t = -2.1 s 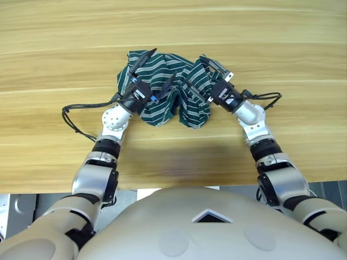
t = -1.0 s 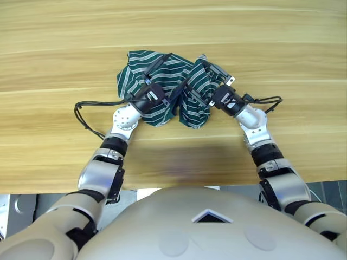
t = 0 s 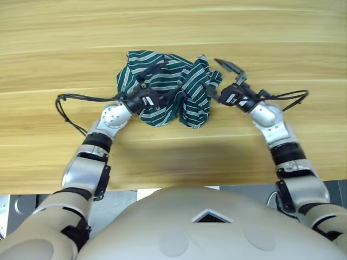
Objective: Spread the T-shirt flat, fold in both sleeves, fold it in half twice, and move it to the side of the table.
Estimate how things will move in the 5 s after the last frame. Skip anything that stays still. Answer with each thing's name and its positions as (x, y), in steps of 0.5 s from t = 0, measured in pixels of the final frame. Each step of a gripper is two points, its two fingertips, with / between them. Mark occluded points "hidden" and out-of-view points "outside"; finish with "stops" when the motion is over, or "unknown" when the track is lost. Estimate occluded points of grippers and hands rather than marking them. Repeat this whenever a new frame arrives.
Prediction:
green striped T-shirt: (169, 87) (169, 88) (169, 88) (179, 85) (181, 84) (177, 84) (177, 84) (177, 85) (177, 85) (174, 73) (182, 70)
left gripper: (168, 62)/(181, 87) (153, 51)/(156, 82) (155, 75)/(154, 100) (146, 74)/(147, 96) (141, 75)/(144, 98) (143, 92)/(146, 115) (144, 107)/(145, 131) (144, 112)/(145, 128) (144, 115)/(144, 122) (129, 69)/(130, 72) (107, 24)/(109, 28)
right gripper: (214, 58)/(202, 83) (213, 64)/(210, 82) (208, 60)/(206, 80) (221, 73)/(219, 92) (248, 58)/(238, 79) (242, 70)/(231, 92) (217, 106)/(212, 128) (215, 113)/(212, 129) (219, 112)/(218, 121) (233, 87)/(232, 93) (249, 54)/(247, 60)

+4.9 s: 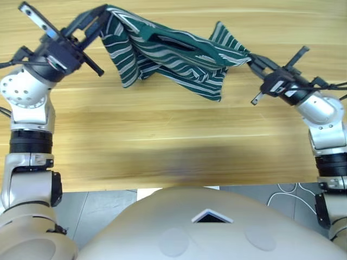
green striped T-shirt: (170, 55) (228, 127) (189, 97) (188, 90) (187, 82) (185, 75) stops
left gripper: (108, 5)/(110, 10) (106, 97)/(104, 102) (130, 38)/(130, 41) (134, 67)/(134, 70) (139, 96)/(139, 99) (143, 125)/(143, 127) (141, 121)/(143, 131) (132, 92)/(139, 110) (121, 68)/(130, 83) (118, 74)/(122, 91) (114, 80)/(114, 98)
right gripper: (249, 54)/(247, 60) outside (254, 31)/(254, 35) (249, 59)/(249, 64) (244, 88)/(244, 92) (239, 116)/(239, 120) (237, 122)/(231, 134) (239, 87)/(229, 105) (223, 98)/(216, 114) (226, 92)/(216, 109) (229, 86)/(217, 104)

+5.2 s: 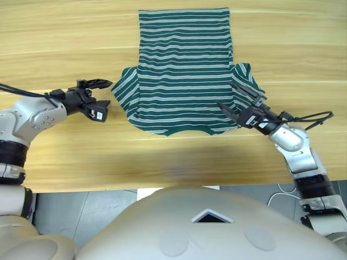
left gripper: (113, 83)/(111, 101) (116, 83)/(115, 96) (120, 82)/(119, 90) (123, 82)/(123, 84) (134, 78)/(134, 81) (146, 76)/(146, 79) (162, 76)/(161, 80) (165, 74)/(165, 86) (164, 67)/(168, 89) (162, 60)/(168, 88) (160, 57)/(166, 86)
right gripper: (230, 84)/(217, 102) (228, 86)/(216, 104) (227, 87)/(215, 105) (226, 89)/(214, 107) (224, 89)/(212, 108) (223, 89)/(211, 108) (223, 90)/(210, 108) (222, 89)/(210, 107) (261, 75)/(248, 92) (280, 72)/(268, 87) (269, 81)/(260, 96)

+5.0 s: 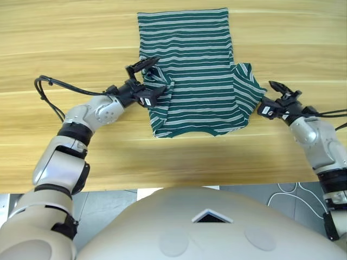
left gripper: (160, 57)/(166, 86) (154, 46)/(166, 77) (147, 34)/(165, 68) (140, 22)/(164, 59) (144, 26)/(167, 62) (142, 27)/(166, 63) (142, 29)/(166, 64) (143, 30)/(166, 67) (140, 114)/(138, 141) (149, 107)/(145, 135) (154, 106)/(150, 131)
right gripper: (269, 81)/(260, 96) (263, 84)/(257, 95) (257, 87)/(254, 94) (252, 90)/(250, 94) (241, 88)/(240, 91) (225, 89)/(224, 93) (223, 85)/(219, 97) (258, 50)/(233, 78) (256, 102)/(247, 128) (243, 110)/(238, 130) (235, 115)/(232, 129)

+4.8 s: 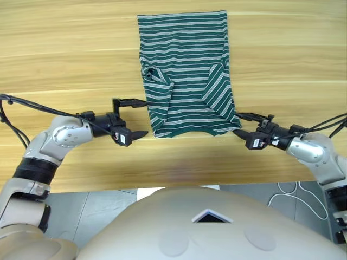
green striped T-shirt: (187, 75) (187, 75) (187, 74) (186, 74) (186, 79) (187, 101) (185, 105) (183, 85) (184, 78) (183, 76) (182, 74)
left gripper: (153, 103)/(149, 132) (155, 110)/(152, 130) (157, 117)/(155, 127) (158, 122)/(157, 126) (154, 128)/(153, 130) (143, 140)/(143, 142) (141, 126)/(141, 129) (135, 66)/(135, 70) (132, 43)/(135, 47) (114, 31)/(127, 35) (96, 20)/(119, 22)
right gripper: (235, 114)/(232, 131) (234, 116)/(232, 128) (234, 118)/(233, 125) (233, 120)/(233, 123) (233, 126)/(234, 130) (245, 141)/(246, 145) (248, 130)/(248, 134) (242, 64)/(242, 68) (239, 45)/(238, 51) (236, 50)/(230, 63) (232, 54)/(221, 74)

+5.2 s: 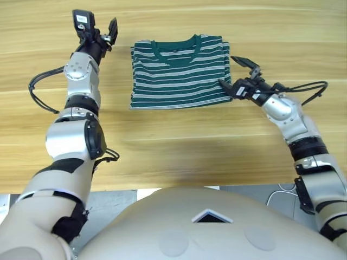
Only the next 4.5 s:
green striped T-shirt: (181, 73) (172, 91) (181, 85) (191, 78) (196, 74) (196, 74) (194, 91) (193, 95) stops
left gripper: (89, 15)/(115, 17) (87, 23)/(125, 25) (75, 19)/(112, 17) (64, 14)/(99, 9) (59, 15)/(96, 6) (64, 3)/(110, 2) (72, 0)/(121, 0) (98, 29)/(133, 37) (130, 66)/(147, 84) (161, 102)/(160, 130)
right gripper: (230, 56)/(218, 79) (206, 113)/(203, 134) (193, 85)/(192, 102) (180, 57)/(181, 69) (164, 13)/(145, 24) (188, 55)/(177, 75) (189, 89)/(184, 115) (199, 99)/(194, 124) (213, 105)/(210, 129) (227, 111)/(225, 134)

